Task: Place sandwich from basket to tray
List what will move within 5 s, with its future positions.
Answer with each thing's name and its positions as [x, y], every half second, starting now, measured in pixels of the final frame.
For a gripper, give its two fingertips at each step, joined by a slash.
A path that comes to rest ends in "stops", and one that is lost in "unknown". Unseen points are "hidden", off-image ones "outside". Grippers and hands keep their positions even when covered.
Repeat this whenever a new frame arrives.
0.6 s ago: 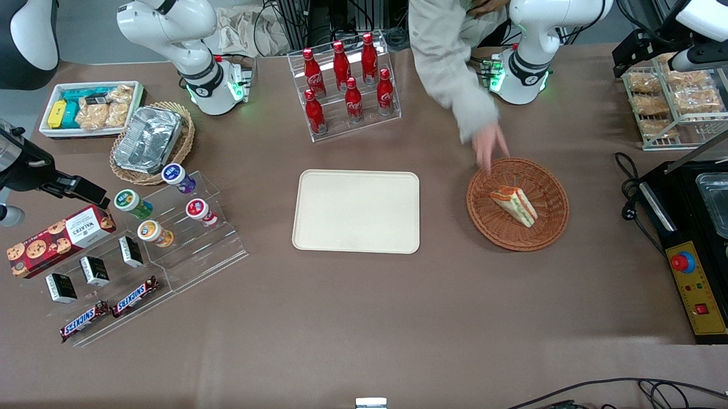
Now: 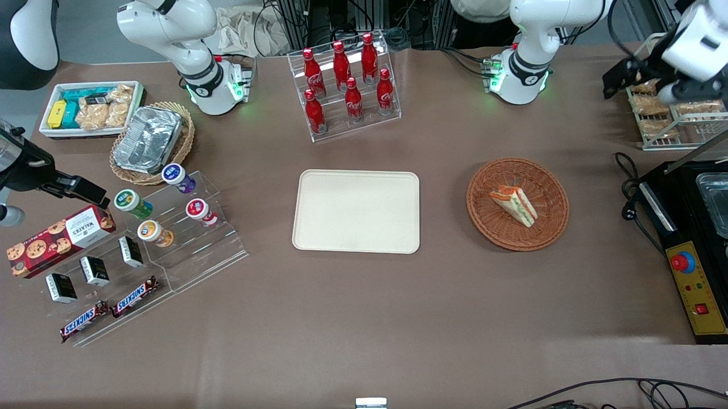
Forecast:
wrapped triangular sandwich: [514, 204] [514, 204] [514, 204] [514, 204] [514, 204] [514, 204] [515, 204] [526, 192] [548, 170] [536, 168] [484, 177]
gripper: [607, 94]/[654, 88] [573, 127]/[611, 121] [551, 165]/[580, 153] [532, 193]/[553, 175] [521, 206]/[538, 185] [511, 209]/[527, 189] [510, 208]/[518, 198] [523, 191]/[528, 186] [550, 166]/[554, 162] [541, 160]/[546, 157] [478, 165]/[483, 163]

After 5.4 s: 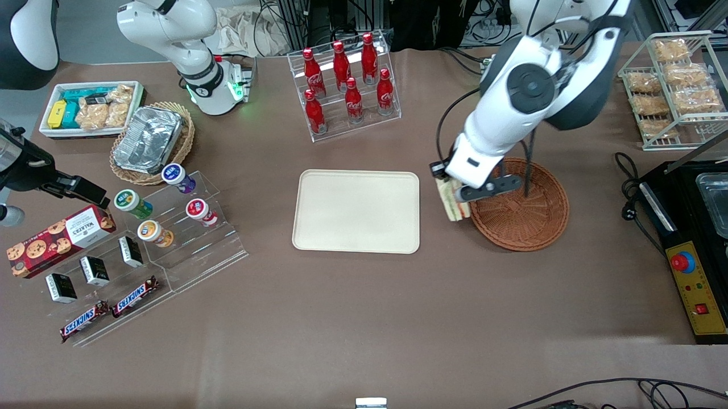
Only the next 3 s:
wrapped triangular sandwich: [452, 194] [412, 214] [409, 216] [406, 219] stops
gripper: [446, 179]/[451, 178] [402, 199]/[407, 198] [397, 208]/[402, 208] [397, 212]/[403, 211] [417, 217]/[444, 212] [476, 205]/[510, 192] [550, 182]/[589, 176]

